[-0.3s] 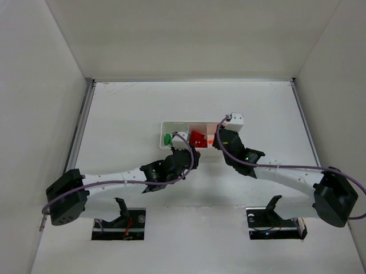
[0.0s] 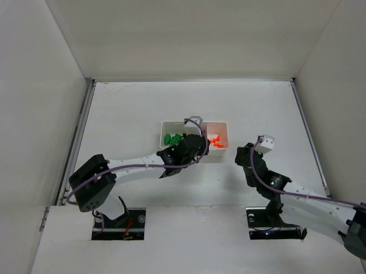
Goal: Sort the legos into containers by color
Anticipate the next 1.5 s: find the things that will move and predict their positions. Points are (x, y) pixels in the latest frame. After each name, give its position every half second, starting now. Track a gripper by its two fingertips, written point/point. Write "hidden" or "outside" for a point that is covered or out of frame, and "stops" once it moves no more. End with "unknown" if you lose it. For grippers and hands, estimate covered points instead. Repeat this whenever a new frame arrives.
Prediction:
robot's left gripper: (204, 141)/(209, 141) (208, 134)/(225, 137) (174, 138)/(196, 141) (127, 158)/(147, 149)
robot's right gripper: (239, 147)/(240, 148) (241, 154)/(244, 155) (238, 154)/(247, 157) (237, 155)/(247, 159)

